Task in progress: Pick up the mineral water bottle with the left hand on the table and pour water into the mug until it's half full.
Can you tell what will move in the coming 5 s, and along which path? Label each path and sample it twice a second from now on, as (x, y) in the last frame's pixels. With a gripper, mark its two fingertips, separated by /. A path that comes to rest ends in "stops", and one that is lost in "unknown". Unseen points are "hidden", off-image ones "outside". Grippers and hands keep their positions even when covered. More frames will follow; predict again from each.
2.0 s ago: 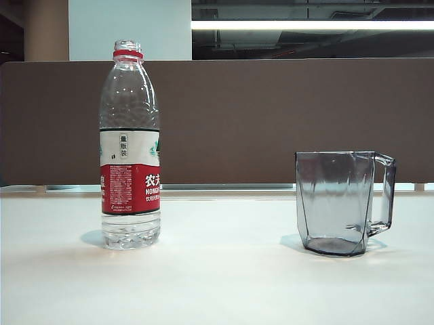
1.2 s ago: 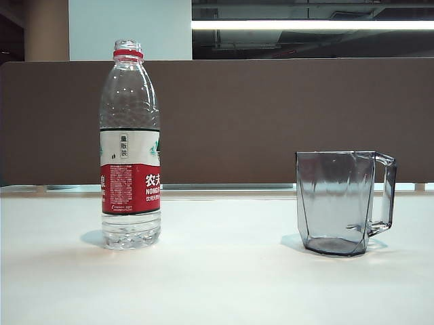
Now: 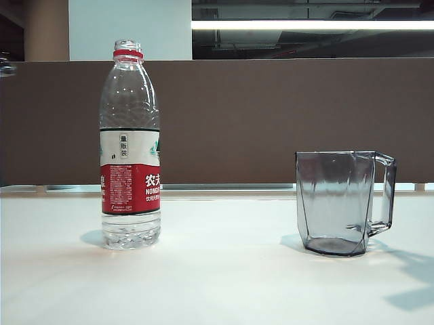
clear water bottle with red label: (130, 148) (130, 148) (130, 148) (130, 148) (130, 148) (137, 148) (142, 148) (145, 148) (146, 148) (146, 148) (150, 147)
robot's left gripper: (6, 65)/(9, 64) (54, 85)/(78, 74) (60, 107)/(102, 83) (97, 153)/(138, 139) (114, 162)/(154, 150) (146, 157)/(183, 145) (147, 167)/(186, 157) (146, 173)/(186, 163) (150, 172)/(180, 164) (154, 170)/(177, 165) (154, 170)/(176, 165)
robot's right gripper: (421, 18)/(421, 18) (389, 24)/(389, 24) (387, 28)/(387, 28) (383, 58)/(383, 58) (384, 65)/(384, 65) (387, 71)/(387, 71) stops

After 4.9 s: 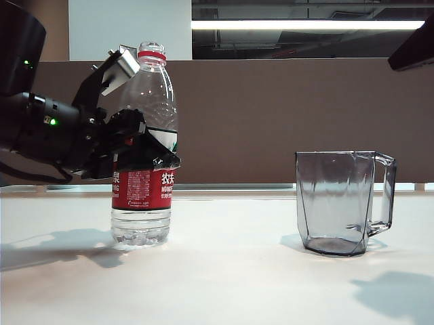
clear water bottle with red label: (146, 148) (159, 145) (206, 113) (226, 124) (245, 136) (249, 136) (247, 133) (244, 136) (243, 141) stops
robot's left gripper: (154, 170)/(176, 165) (159, 166)/(182, 162) (198, 129)/(223, 137) (219, 134)/(242, 147) (236, 145)/(254, 168) (229, 142)/(241, 170) (231, 128)/(241, 157) (231, 130)/(237, 160) (231, 134)/(234, 165) stops
robot's right gripper: (388, 72)/(388, 72) (388, 72)/(388, 72) (407, 87)/(407, 87) (416, 67)/(416, 67) (422, 76)/(422, 76) (425, 80)/(425, 80) stops

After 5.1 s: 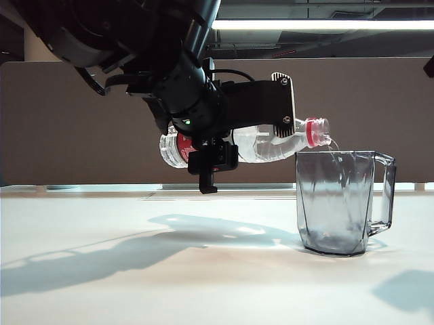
clear water bottle with red label: (242, 140) (242, 140) (241, 139) (240, 139) (239, 139) (239, 139) (239, 139) (243, 132) (223, 112) (186, 91) (172, 100)
robot's left gripper: (232, 130)/(233, 162) (232, 130)/(232, 162) (232, 129)/(231, 161) (230, 128)/(230, 160) (230, 128)/(229, 160) (230, 127)/(229, 159) (230, 127)/(229, 159) (226, 129)/(238, 157) (216, 109)/(241, 124) (179, 109)/(207, 108) (166, 117)/(195, 114)

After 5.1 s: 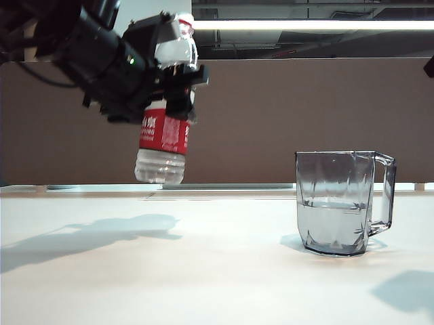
clear water bottle with red label: (170, 102) (138, 121) (121, 132) (118, 126) (106, 130) (110, 144) (111, 147) (110, 147) (109, 147) (107, 147) (105, 148)
robot's left gripper: (164, 121)/(193, 117) (121, 141)/(153, 139) (111, 148)/(144, 147) (110, 139)/(143, 138) (93, 148)/(134, 144) (97, 165)/(138, 163) (100, 164)/(148, 164) (95, 156)/(153, 159) (67, 136)/(127, 145) (41, 132)/(101, 144) (51, 137)/(101, 145)

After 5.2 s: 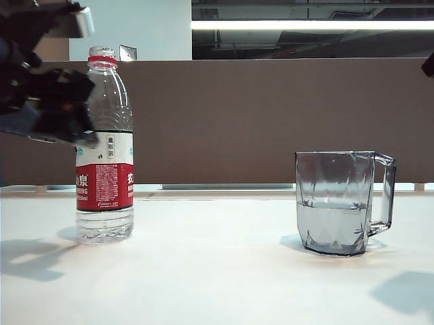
robot's left gripper: (48, 133)/(90, 140) (54, 120)/(57, 120) (56, 106)/(60, 105) (47, 46)/(50, 44) outside outside outside outside stops
robot's right gripper: (423, 79)/(423, 79) (423, 79)/(423, 79) (423, 79)/(423, 79) (423, 79)/(423, 79) (423, 79)/(423, 79) (423, 80)/(423, 80) (423, 80)/(423, 80) (423, 80)/(423, 80) (423, 80)/(423, 80) outside outside

